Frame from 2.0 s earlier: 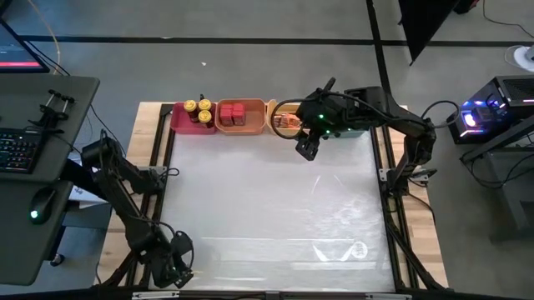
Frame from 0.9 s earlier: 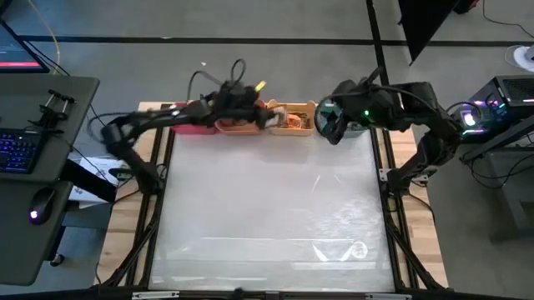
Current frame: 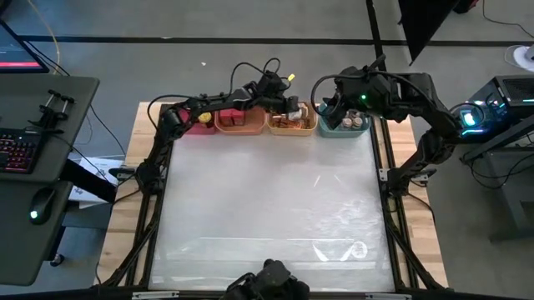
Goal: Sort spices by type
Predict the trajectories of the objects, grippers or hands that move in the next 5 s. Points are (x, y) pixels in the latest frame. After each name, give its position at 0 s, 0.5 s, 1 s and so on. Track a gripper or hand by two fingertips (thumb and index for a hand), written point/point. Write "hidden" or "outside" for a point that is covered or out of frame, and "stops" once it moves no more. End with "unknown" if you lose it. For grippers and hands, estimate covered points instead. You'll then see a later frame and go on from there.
robot's left gripper: (298, 111)/(298, 111) (295, 112)/(299, 112) (288, 99)/(293, 99) (291, 100)/(292, 103) (263, 145)/(263, 145) (225, 163)/(225, 163) (218, 172)/(218, 172) (219, 170)/(219, 170) (219, 170)/(219, 170) (216, 168)/(216, 168) (210, 167)/(210, 167)
robot's right gripper: (324, 99)/(335, 90) (324, 98)/(335, 88) (324, 98)/(335, 88) (326, 96)/(337, 86) (321, 110)/(328, 97) (317, 133)/(318, 132) (328, 176)/(328, 176) (327, 175)/(327, 175) (330, 173)/(330, 173) (328, 177)/(328, 177) (328, 172)/(328, 172)

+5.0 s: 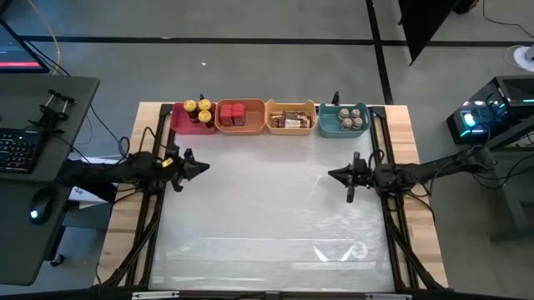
robot's left gripper: (210, 167)/(210, 167) (211, 172)/(211, 172) (211, 172)/(211, 172) (211, 172)/(211, 172) (211, 171)/(211, 171) (211, 171)/(211, 171) (211, 171)/(211, 171) (211, 171)/(211, 171) (211, 172)/(211, 172) (212, 178)/(212, 178) (212, 177)/(212, 178)
robot's right gripper: (328, 172)/(328, 172) (330, 173)/(330, 173) (338, 161)/(338, 161) (339, 150)/(340, 150) (339, 150)/(339, 150) (338, 154)/(338, 154) (335, 169)/(335, 169) stops

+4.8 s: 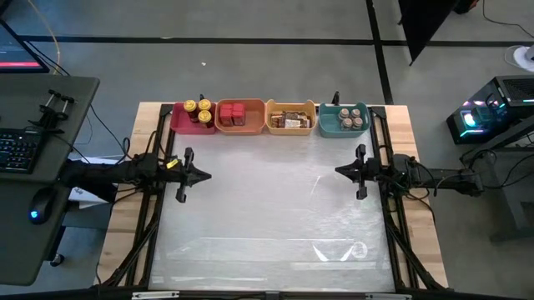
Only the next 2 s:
human hand: outside outside (4, 217)/(19, 217) (39, 193)/(53, 193) (36, 194)/(52, 193)

